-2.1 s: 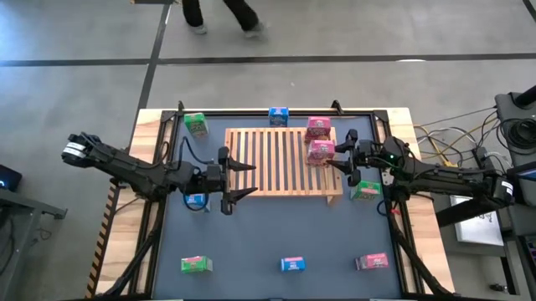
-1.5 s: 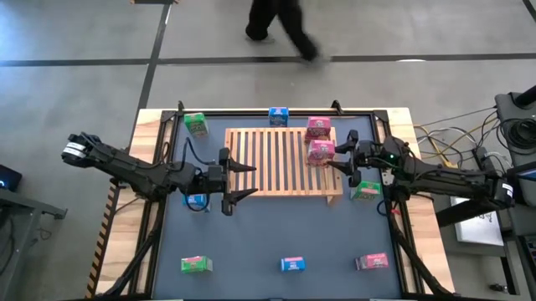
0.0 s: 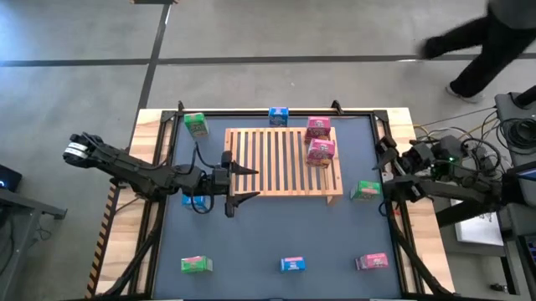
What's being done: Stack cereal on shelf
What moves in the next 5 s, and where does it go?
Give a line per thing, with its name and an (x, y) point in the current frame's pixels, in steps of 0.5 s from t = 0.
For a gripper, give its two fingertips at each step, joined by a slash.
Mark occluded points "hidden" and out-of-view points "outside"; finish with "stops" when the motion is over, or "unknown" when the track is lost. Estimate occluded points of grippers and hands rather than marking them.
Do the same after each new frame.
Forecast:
robot's left gripper: (259, 173)/(260, 192) (259, 173)/(260, 192) (262, 175)/(263, 194) (263, 175)/(264, 194) (267, 179)/(268, 197) (269, 184)/(269, 202) stops
robot's right gripper: (365, 181)/(357, 169) (346, 216)/(336, 203) (336, 235)/(332, 221) (350, 244)/(350, 231) (353, 246)/(351, 232) (367, 260)/(366, 246) (377, 274)/(376, 260) (374, 274)/(373, 255) (374, 273)/(373, 254) (373, 273)/(373, 249) (373, 268)/(373, 248)

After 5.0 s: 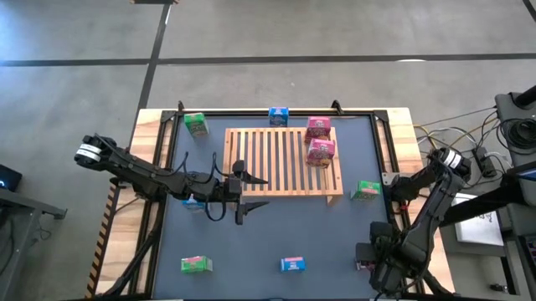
pink cereal box: (372, 262) (362, 262) (352, 262) (342, 256) (330, 223) (319, 193) (317, 181) (319, 178) (320, 177) stops
robot's right gripper: (373, 268)/(373, 248) (374, 266)/(373, 253) (372, 271)/(370, 260) (352, 262)/(351, 250) (339, 229)/(338, 217) (328, 195)/(328, 183) (324, 182)/(325, 170) (327, 182)/(327, 170) (334, 181)/(334, 169) (329, 181)/(329, 170) (328, 180)/(328, 168)

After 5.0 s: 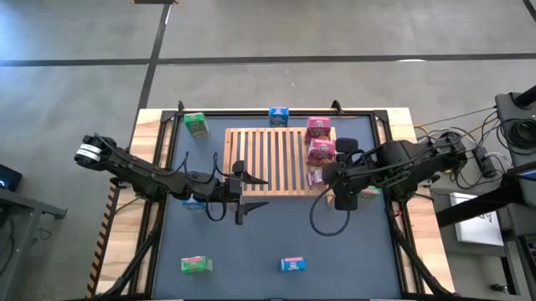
robot's right gripper: (328, 180)/(328, 168) (328, 182)/(328, 167) (328, 181)/(328, 167) (326, 178)/(326, 167) (322, 176)/(322, 167) (322, 173)/(322, 164) (322, 174)/(322, 163) (323, 175)/(323, 163) (326, 174)/(327, 161) (326, 183)/(325, 168) (328, 224)/(325, 209)

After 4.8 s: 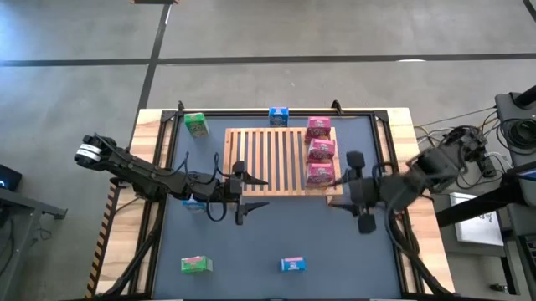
robot's left gripper: (268, 185)/(269, 203) (268, 186)/(268, 204) (269, 181)/(271, 198) (268, 181)/(270, 196) (240, 155)/(245, 169) (205, 119)/(214, 128) (193, 105)/(204, 115) (196, 108)/(204, 121) (190, 108)/(197, 121) (191, 109)/(198, 123) (192, 114)/(198, 125)
robot's right gripper: (328, 204)/(325, 189) (333, 249)/(329, 235) (332, 267)/(329, 254) (339, 262)/(335, 249) (346, 248)/(342, 235) stops

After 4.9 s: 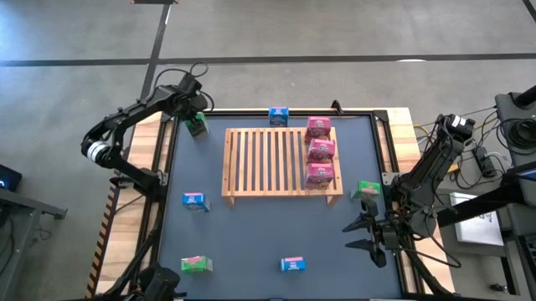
green cereal box: (196, 125) (195, 124) (197, 120) (209, 110) (235, 115) (257, 126) (264, 128) (270, 130) (273, 132) stops
robot's left gripper: (192, 114)/(198, 125) (193, 115)/(197, 122) (191, 113)/(196, 119) (200, 99)/(203, 106) (230, 111)/(231, 119) (255, 119)/(255, 127) (267, 118)/(267, 126) (269, 120)/(269, 128) (271, 121)/(272, 133) (273, 123)/(272, 132) (277, 124)/(276, 132)

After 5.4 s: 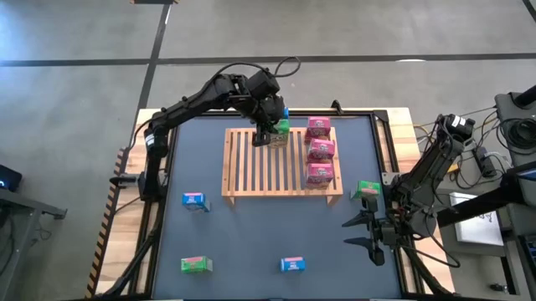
robot's left gripper: (276, 124)/(276, 132) (275, 124)/(275, 133) (273, 118)/(272, 131) (250, 113)/(251, 128) (242, 151)/(242, 165) (239, 162)/(239, 177) (243, 169)/(243, 183) stops
robot's right gripper: (344, 241)/(342, 228) (344, 241)/(342, 227) (344, 241)/(342, 228) (344, 241)/(342, 228) (344, 241)/(342, 228) (343, 230)/(343, 217) (364, 211)/(367, 199) (370, 203)/(375, 193) (368, 193)/(375, 177) stops

